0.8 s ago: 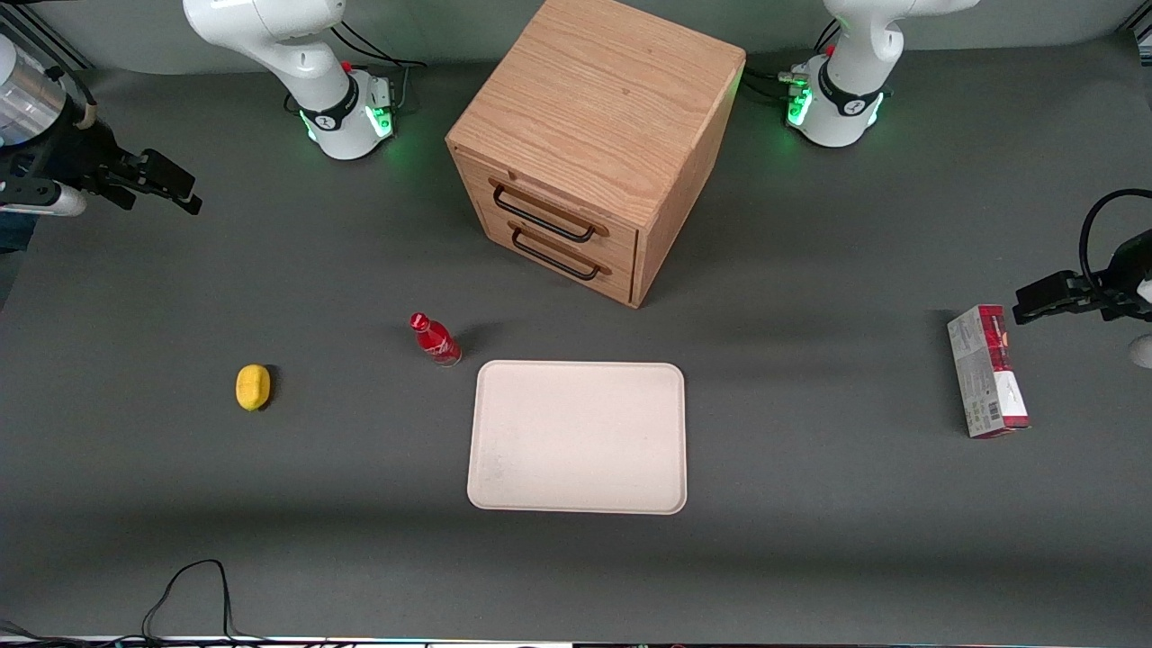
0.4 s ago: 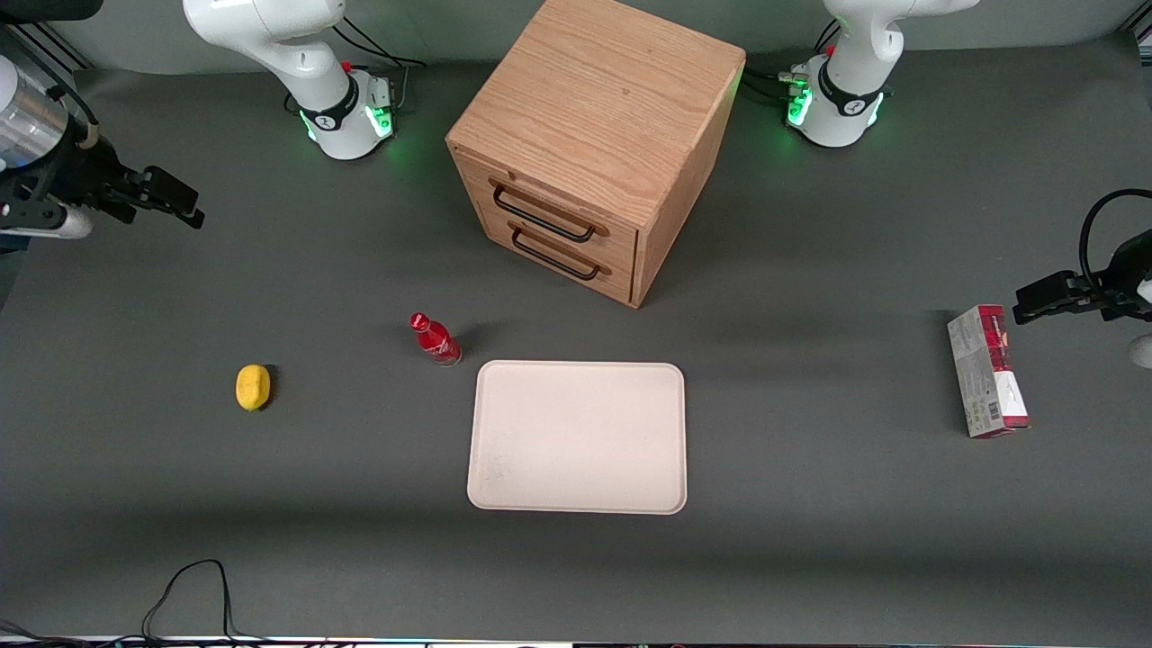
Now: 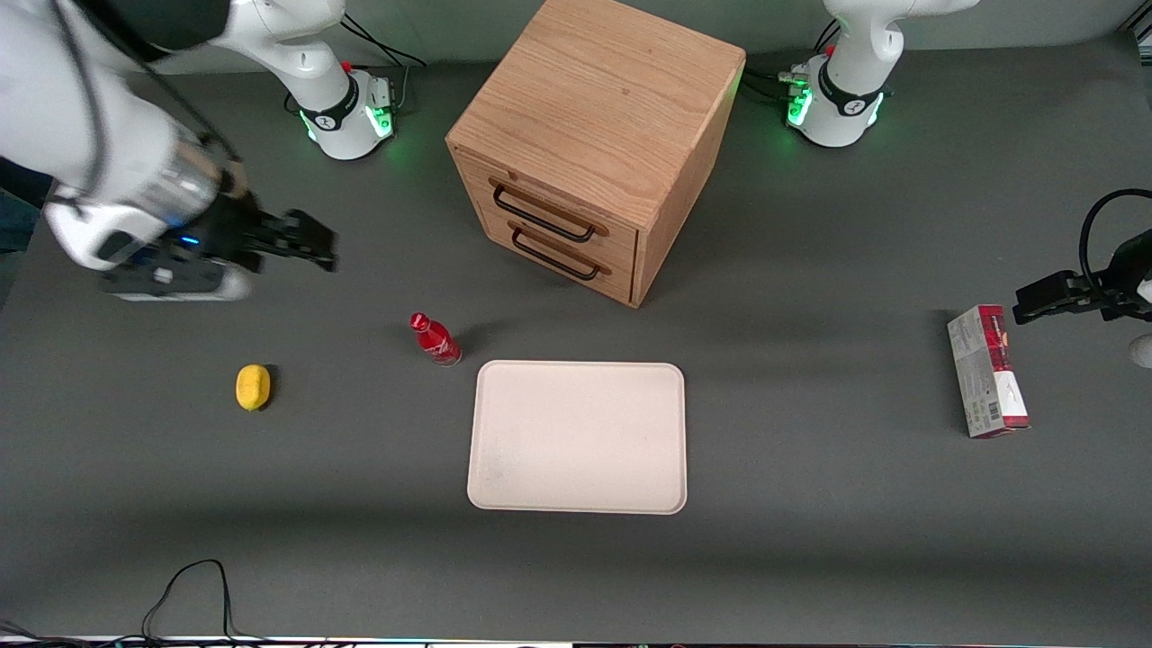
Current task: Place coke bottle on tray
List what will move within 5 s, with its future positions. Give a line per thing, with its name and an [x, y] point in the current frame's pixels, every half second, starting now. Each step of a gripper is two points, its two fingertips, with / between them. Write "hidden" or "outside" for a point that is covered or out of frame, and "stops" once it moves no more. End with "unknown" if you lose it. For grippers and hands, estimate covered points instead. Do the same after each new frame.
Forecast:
red coke bottle: [436, 338] [436, 338] [436, 338] [436, 338] [433, 343] [427, 353] [413, 368] [438, 421] [466, 478] [474, 486] [478, 485]
gripper: [259, 265]/[327, 263] [345, 309]/[407, 310] [390, 317]/[441, 317] [397, 323]/[444, 323] [416, 330]/[433, 330] [403, 337]/[422, 337] [382, 355]/[404, 356] [412, 426]/[434, 426] [445, 477]/[465, 476] [451, 477]/[471, 476] [441, 475]/[484, 473]

